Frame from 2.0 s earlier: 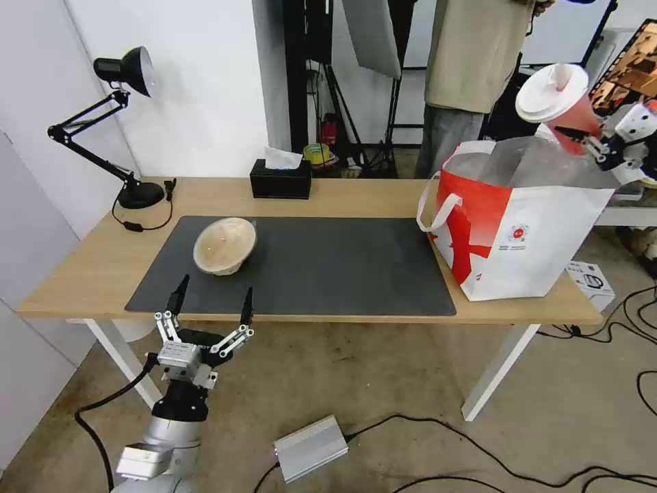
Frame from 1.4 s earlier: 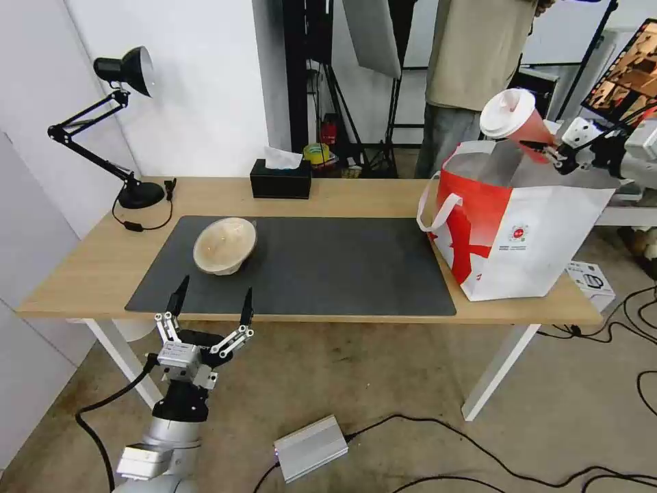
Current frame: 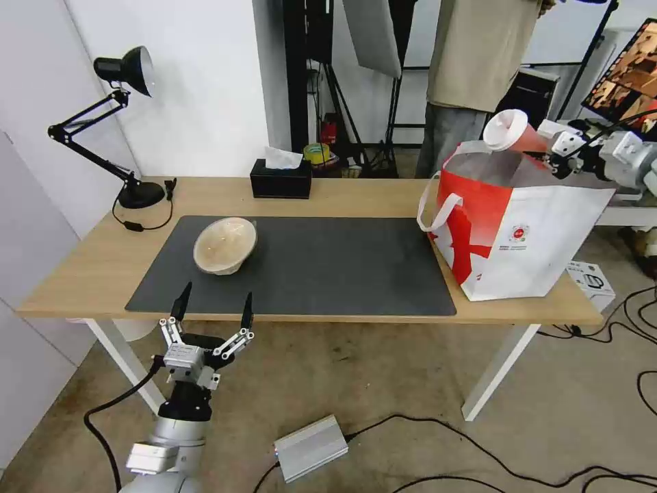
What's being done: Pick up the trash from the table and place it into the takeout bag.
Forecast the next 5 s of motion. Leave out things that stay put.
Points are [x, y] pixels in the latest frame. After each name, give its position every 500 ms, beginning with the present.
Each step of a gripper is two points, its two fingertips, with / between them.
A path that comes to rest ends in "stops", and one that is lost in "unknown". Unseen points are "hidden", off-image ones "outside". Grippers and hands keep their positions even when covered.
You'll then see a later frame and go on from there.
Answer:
red paper cup with white lid: [517, 138] [515, 140] [511, 152] [504, 167] hidden hidden hidden hidden hidden hidden hidden
robot's left gripper: [189, 287]/[251, 297] [192, 288]/[253, 298] [196, 288]/[257, 299] [195, 287]/[257, 298] [193, 285]/[255, 296] [192, 278]/[254, 291] [198, 274]/[259, 290] [196, 274]/[259, 289] [185, 274]/[249, 287] [188, 276]/[251, 289] [192, 278]/[253, 291]
robot's right gripper: [529, 149]/[528, 150] [527, 152]/[527, 153] [529, 151]/[525, 158] [536, 141]/[517, 171] [543, 137]/[519, 175] [555, 124]/[525, 163] [557, 89]/[511, 130] [537, 60]/[479, 91] [471, 142]/[419, 160] [447, 203]/[396, 222] [454, 238]/[399, 258]

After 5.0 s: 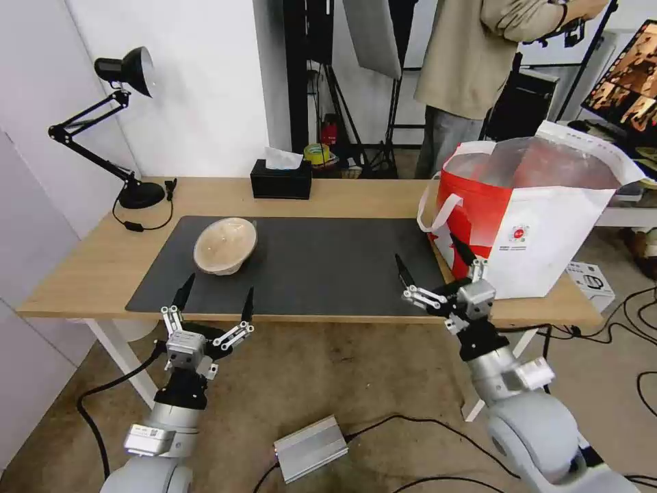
robot's left gripper: [192, 278]/[253, 291] [192, 279]/[253, 292] [191, 279]/[252, 292] [191, 278]/[252, 292] [198, 275]/[255, 291] [201, 258]/[252, 282] [200, 245]/[245, 273] [205, 236]/[245, 268] [216, 236]/[252, 268] [215, 247]/[249, 278] [223, 252]/[254, 282]
robot's right gripper: [454, 238]/[399, 258] [472, 263]/[417, 285] [477, 274]/[424, 296] stops

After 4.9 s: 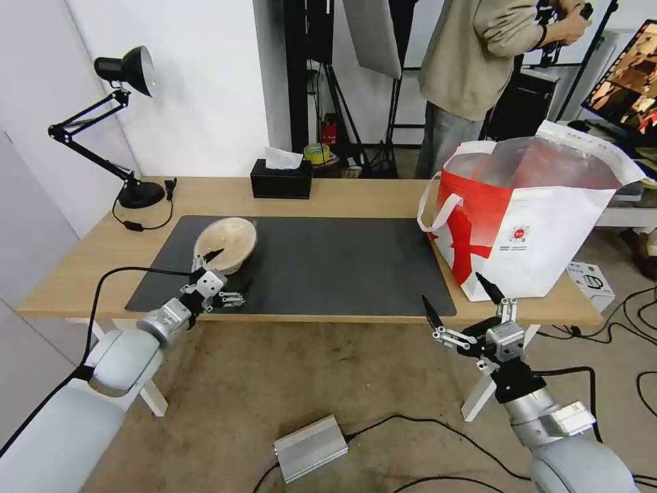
beige paper bowl: [225, 246] [225, 246] [225, 246] [225, 246] [225, 246] [225, 246] [216, 244] [212, 244] [214, 238] [220, 207] [258, 145]
robot's left gripper: [220, 250]/[252, 281] [224, 253]/[254, 283] [215, 257]/[246, 285] [211, 255]/[241, 283] [210, 252]/[240, 280] [211, 249]/[241, 277] [222, 250]/[237, 265] [230, 258]/[231, 259] [230, 256]/[231, 256] [236, 222]/[237, 222] [278, 157]/[278, 158]

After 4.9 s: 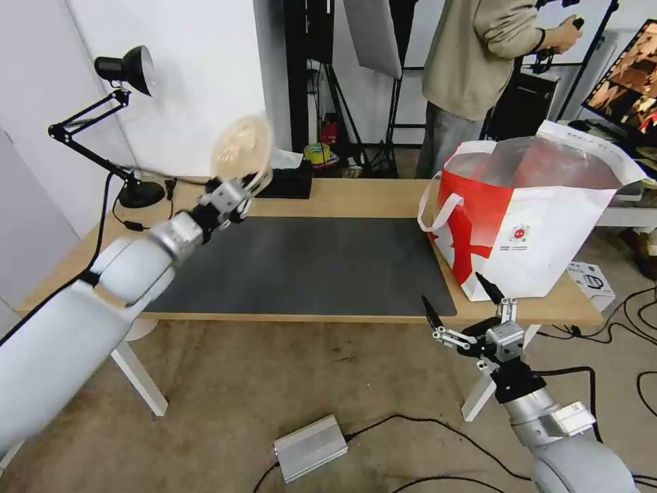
beige paper bowl: [243, 156] [317, 102] [396, 77] [440, 85] [471, 99] [480, 118] [476, 134] [473, 147] [476, 161] [482, 177] [488, 193]
robot's left gripper: [266, 169]/[267, 170] [335, 123]/[336, 123] [419, 99]/[419, 100] [454, 115]/[454, 116] [486, 130]/[486, 131] [478, 152]/[478, 153] [469, 167]/[468, 168] [468, 176]/[468, 177] [474, 171]/[465, 187] [478, 160]/[457, 199] [484, 127]/[469, 175]

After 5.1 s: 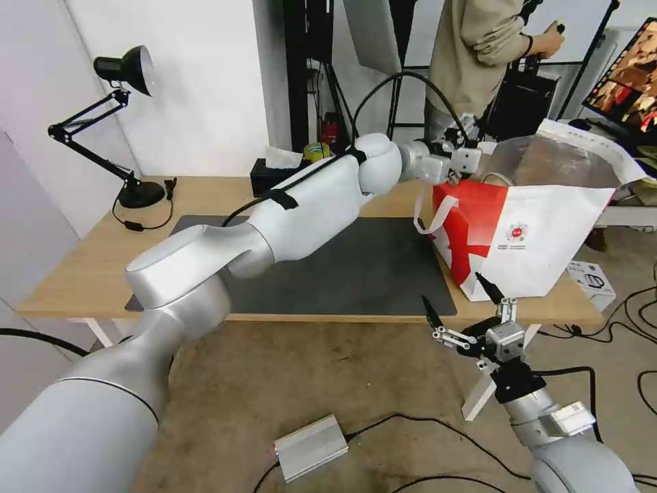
robot's left gripper: [486, 120]/[474, 171] [451, 67]/[475, 116] [359, 66]/[405, 92] [294, 100]/[341, 118] [212, 138]/[266, 155] [119, 195]/[191, 209] [121, 240]/[193, 250] [142, 270]/[212, 280] [183, 280]/[248, 293] [194, 294]/[258, 306] [192, 297]/[257, 309]

